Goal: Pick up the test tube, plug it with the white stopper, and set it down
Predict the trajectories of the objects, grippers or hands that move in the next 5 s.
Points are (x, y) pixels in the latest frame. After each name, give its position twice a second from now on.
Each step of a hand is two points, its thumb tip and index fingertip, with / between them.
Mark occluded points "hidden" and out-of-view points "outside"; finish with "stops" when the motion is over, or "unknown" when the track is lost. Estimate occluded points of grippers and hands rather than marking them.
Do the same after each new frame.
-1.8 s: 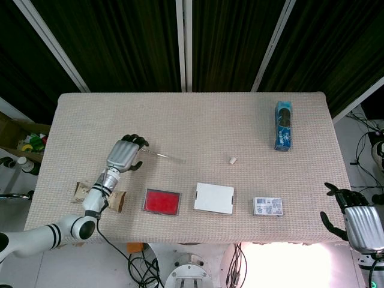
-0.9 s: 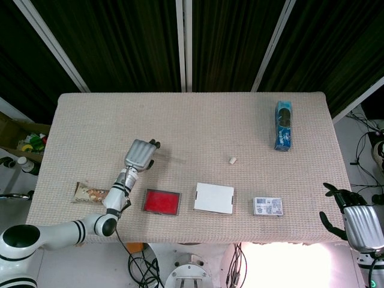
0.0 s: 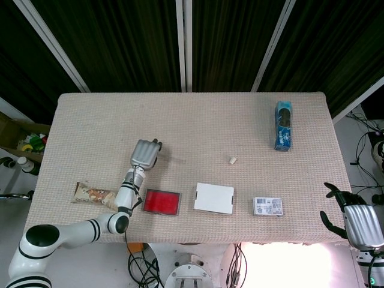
left robot hand: (156, 158)/(160, 149) (156, 158)/(161, 149) (157, 158)/(161, 148) (157, 155)/(159, 147) (154, 156)/(156, 150) (152, 159)/(154, 152) stops
right robot hand: (322, 212)/(325, 183) (320, 212)/(324, 184) (321, 212)/(324, 184) (309, 206)/(308, 184) (286, 186)/(281, 170) (260, 168)/(253, 157) (245, 164)/(237, 157) (237, 167)/(228, 162) (237, 167)/(229, 161) (235, 170)/(229, 159) (233, 169)/(229, 159)

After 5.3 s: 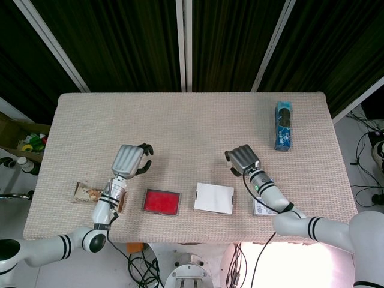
clear glass test tube: (158, 157) (158, 157) (158, 156) (167, 154) (178, 154) (181, 155) (181, 155) (180, 155) (179, 154) (174, 155) (167, 158)
small white stopper: (230, 164) (230, 164) (227, 161) (221, 148) (212, 143) (207, 145) (204, 145) (201, 146) (201, 147) (197, 152) (190, 159)
left robot hand: (150, 160)/(152, 154) (149, 160)/(151, 154) (149, 160)/(151, 154) (162, 157)/(163, 151) (175, 158)/(176, 151) (177, 158)/(179, 152) (178, 158)/(180, 152) (178, 158)/(180, 151) (177, 157)/(179, 151) (171, 158)/(173, 152) (162, 160)/(165, 154)
right robot hand: (232, 168)/(228, 160) (231, 167)/(228, 160) (228, 164)/(226, 158) (222, 152)/(220, 143) (214, 147)/(211, 139) (209, 149)/(206, 141) (206, 149)/(204, 141) (204, 149)/(202, 141) (203, 153)/(201, 138) (217, 157)/(215, 130) (247, 156)/(248, 128)

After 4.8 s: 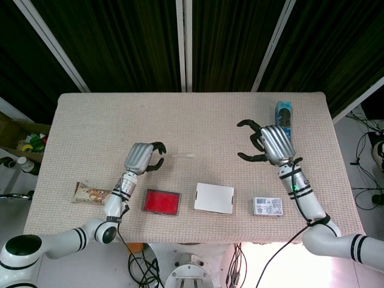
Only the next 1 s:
small white stopper: (190, 156) (190, 164) (190, 158)
left robot hand: (163, 158)/(165, 152) (162, 163)/(164, 157) (117, 155)/(119, 135)
right robot hand: (238, 154)/(238, 125) (260, 160)/(263, 133) (301, 174)/(309, 146)

